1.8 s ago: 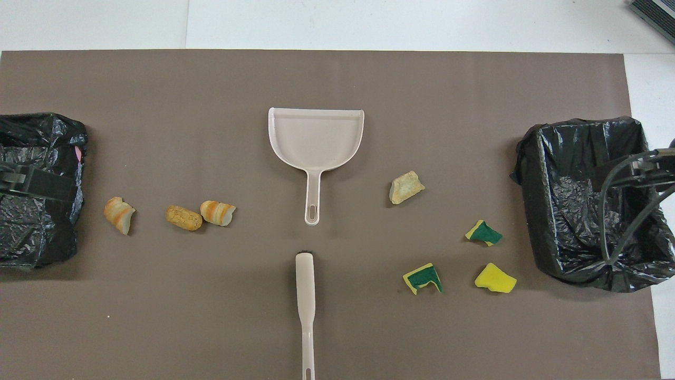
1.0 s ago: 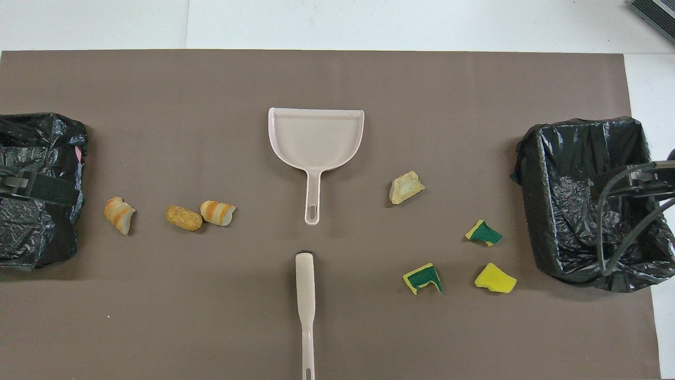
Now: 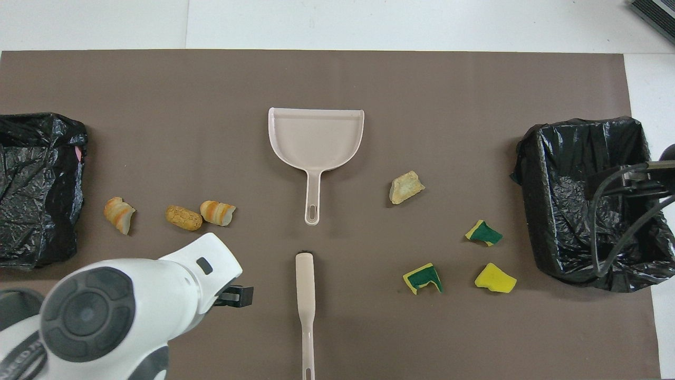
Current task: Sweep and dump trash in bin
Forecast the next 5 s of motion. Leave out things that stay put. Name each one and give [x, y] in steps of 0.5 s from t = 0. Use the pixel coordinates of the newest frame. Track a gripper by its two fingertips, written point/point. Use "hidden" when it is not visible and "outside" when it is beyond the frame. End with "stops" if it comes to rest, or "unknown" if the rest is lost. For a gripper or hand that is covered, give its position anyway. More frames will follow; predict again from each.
beige dustpan: [315, 146] [315, 146] [315, 146] [315, 146] [315, 146] [315, 146] [315, 146] [315, 146] [310, 146] [316, 144] [333, 146]
beige hand brush: [306, 311] [306, 311] [306, 311] [306, 311] [284, 297] [224, 268] [147, 245] [97, 240] [119, 240] [136, 238] [136, 234]
striped croissant piece: [118, 214] [118, 214] [118, 214] [118, 214] [118, 214] [118, 214] [118, 214] [121, 214] [141, 213] [161, 212] [172, 211]
golden nugget: [184, 217] [184, 217] [184, 217] [184, 217] [184, 217] [184, 217] [184, 217] [184, 217] [184, 217] [190, 221] [196, 225]
robot's left gripper: [235, 290]/[183, 285] [304, 327]/[259, 325] [329, 352]/[289, 350] [319, 351]/[304, 351] [300, 342]/[288, 343] [244, 303]/[231, 306] [159, 272]/[146, 276] [103, 273]/[89, 275] [108, 275]/[95, 276] [153, 273]/[140, 273] [139, 267]/[125, 267]
robot's right gripper: [649, 191]/[590, 192] [650, 192]/[591, 192] [654, 192]/[594, 192] [653, 192]/[594, 192] [593, 183]/[539, 188] [507, 168]/[459, 172] [410, 180]/[364, 186] [341, 187]/[300, 188] [323, 196]/[294, 197] [321, 198]/[307, 198] [361, 184]/[348, 190]

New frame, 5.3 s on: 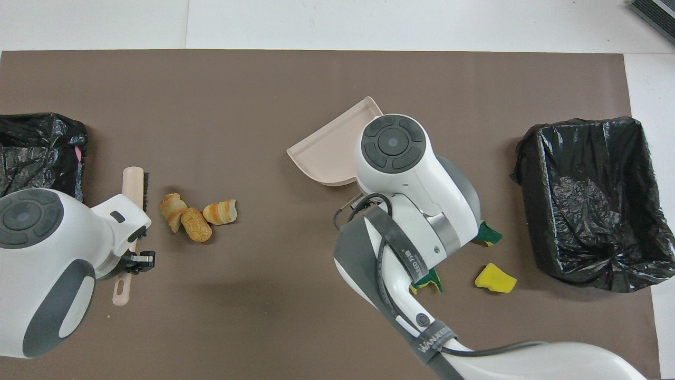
beige dustpan: [343, 150] [339, 194] [329, 201] [317, 202] [308, 203] [316, 205] [324, 211] [321, 221] [318, 219] [322, 212] [340, 194]
beige hand brush: [129, 232] [114, 235] [162, 235] [234, 236] [277, 247] [241, 273] [214, 286] [252, 268] [281, 257] [269, 258] [246, 274]
striped croissant piece: [172, 211] [172, 211] [196, 211] [257, 213] [303, 217] [311, 223] [318, 228] [315, 237] [314, 239] [317, 231] [333, 215]
golden nugget: [196, 225] [196, 225] [207, 232] hidden hidden hidden [241, 243] [272, 235] [293, 222] [295, 214] [310, 198]
striped croissant piece: [220, 212] [220, 212] [231, 213] [279, 212] [325, 211] [333, 214] [340, 220] [336, 229] [334, 229] [337, 222] [355, 206]
robot's left gripper: [134, 267]/[120, 268] [122, 269]/[108, 271] [161, 265]/[149, 266] [246, 265]/[235, 266] [299, 274]/[288, 274] [245, 306]/[232, 310] [223, 319]/[211, 324] [268, 293]/[258, 298] [303, 287]/[292, 290] [282, 286]/[270, 290] [256, 302]/[244, 305]
robot's right gripper: [388, 190]/[377, 199] [398, 197]/[394, 211] [383, 191]/[384, 205] [378, 186]/[380, 199] [371, 186]/[373, 200] [376, 189]/[378, 202] [388, 198]/[390, 212] [384, 205]/[386, 219] [382, 205]/[384, 219] [386, 199]/[387, 213] [406, 186]/[406, 200]

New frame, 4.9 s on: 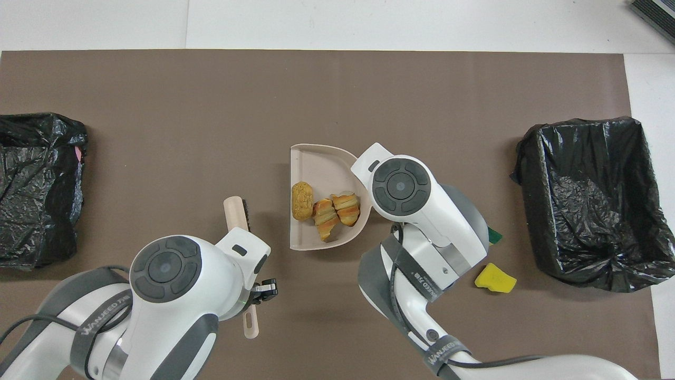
beige dustpan: [331, 197] [375, 182] [470, 156] [569, 164] [646, 184] [647, 198] [652, 201] [649, 186] [608, 176] [532, 150] [457, 139]
beige hand brush: [242, 264] [266, 315] [286, 342] [287, 352] stops
striped croissant piece: [325, 217] [368, 206] [459, 185] [559, 193] [640, 213] [624, 223] [567, 232] [568, 231] [568, 230] [568, 230] hidden
golden nugget: [302, 201] [343, 185] [435, 160] [535, 166] [611, 187] [573, 198] [576, 196] [577, 198] [577, 198] [577, 198] hidden
striped croissant piece: [346, 209] [391, 195] [483, 174] [583, 183] [663, 202] [652, 213] [609, 218] [593, 221] hidden [587, 223] hidden
robot's left gripper: [258, 296]/[245, 299] [274, 355]/[261, 356] outside outside outside [300, 371]/[268, 373] [269, 296]/[221, 296] [191, 250]/[134, 246] [120, 214]/[57, 211] [79, 191]/[15, 187] [72, 191]/[8, 185]
robot's right gripper: [400, 188]/[400, 202] [454, 172]/[454, 188] [555, 144]/[555, 160] [671, 159]/[672, 176] outside outside outside outside outside [601, 198]/[589, 210] [490, 209]/[475, 213]

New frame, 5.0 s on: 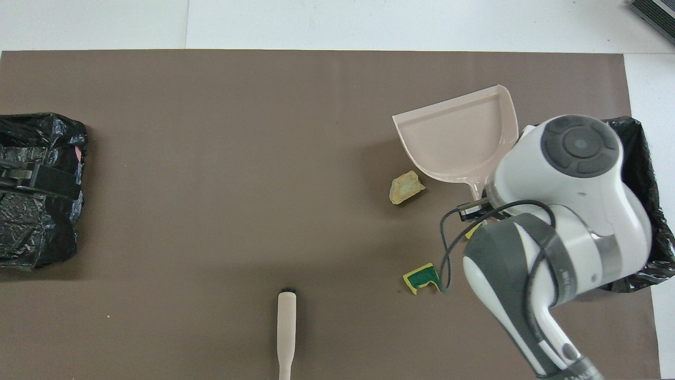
beige dustpan: [461, 139] [384, 138] [328, 145] [306, 162] stops
robot's left gripper: [72, 191]/[8, 185] [72, 191]/[8, 185] [72, 191]/[8, 184] [74, 192]/[10, 186] [74, 193]/[10, 186] [120, 182]/[61, 171] [208, 188]/[159, 174] [275, 202]/[232, 194] [299, 217]/[260, 210] [299, 214]/[260, 208] [296, 213]/[268, 208]
robot's right gripper: [496, 209]/[480, 214] [402, 209]/[387, 211] [329, 216]/[315, 216] [296, 227]/[281, 223] [317, 215]/[276, 208] [351, 217]/[308, 208] [351, 300]/[305, 294] outside/[293, 377] outside outside outside

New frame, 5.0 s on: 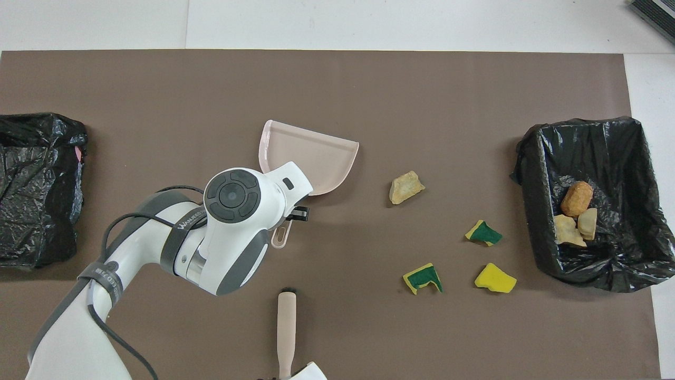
beige dustpan: [306, 163] [294, 160] [286, 169] [271, 193] [273, 211] [286, 229] [292, 241] [291, 245] [291, 246] [289, 252] [287, 250]
beige hand brush: [286, 348] [299, 350] [327, 333] [381, 306] [443, 289] [504, 301] [517, 303] [482, 276] [421, 257] [370, 252] [335, 249]
small green sponge piece: [483, 233] [483, 233] [483, 233] [483, 233] hidden [483, 233] [481, 233] [455, 229] [401, 222] [351, 218] [308, 216]
notched green and yellow sponge piece: [423, 278] [423, 278] [423, 278] [423, 278] [423, 278] [423, 278] [423, 278] [421, 278] [393, 287] hidden hidden
yellow sponge piece: [495, 279] [495, 279] [495, 279] [495, 279] hidden [495, 279] [490, 277] [456, 273] [403, 269] [382, 269] hidden
robot's left gripper: [296, 212]/[267, 208] [287, 214]/[273, 212] [263, 215]/[251, 209] [211, 223]/[204, 209] [213, 228]/[209, 214] [226, 244]/[224, 229] [230, 255]/[229, 241] [229, 258]/[228, 244] [229, 259]/[228, 245] [226, 275]/[225, 261] [229, 277]/[226, 263]
robot's right gripper: outside outside [322, 372]/[311, 368] [366, 338]/[355, 332] [433, 321]/[423, 312] [503, 333]/[492, 325] [520, 331]/[507, 327] [489, 303]/[477, 303] [428, 283]/[417, 283] [359, 275]/[348, 273] [328, 279]/[317, 279]

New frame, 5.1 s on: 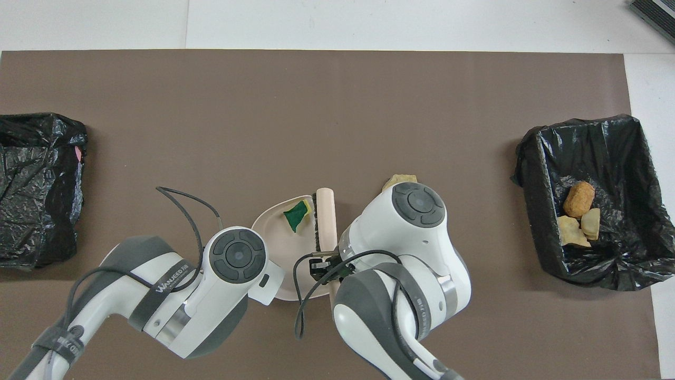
beige dustpan: [287, 249] [288, 244] [288, 249] [288, 244] [288, 244] [279, 239] [269, 240] [269, 241] [274, 247] [285, 261] [290, 272]
beige hand brush: [327, 248] [390, 242] [442, 225] [445, 229] [394, 239] [397, 216] [382, 207] [339, 241] [351, 263] [376, 296] [385, 333]
pale bread chunk: [401, 187] [401, 187] [401, 187] [392, 186] [344, 186] [340, 185] [332, 191] [299, 217] [301, 232] [319, 241] [326, 249]
small green sponge piece: [297, 215] [294, 208] [296, 214] [295, 209] [295, 208] [282, 204] [269, 204] [269, 205] [277, 211] [293, 226] [301, 236]
robot's left gripper: [229, 275]/[226, 262] [228, 269]/[225, 256] [227, 274]/[224, 260] [230, 272]/[225, 259] [230, 271]/[226, 258] [222, 271]/[216, 258] [212, 277]/[206, 264] [212, 277]/[206, 265] [215, 278]/[210, 265] [224, 282]/[221, 268] [226, 289]/[225, 274]
robot's right gripper: [336, 280]/[324, 280] [405, 271]/[394, 273] [460, 251]/[448, 254] [463, 252]/[453, 258] [409, 261]/[400, 267] [420, 234]/[410, 240] [399, 212]/[391, 220] [350, 265]/[341, 272] [362, 292]/[351, 294] [387, 342]/[374, 338] outside

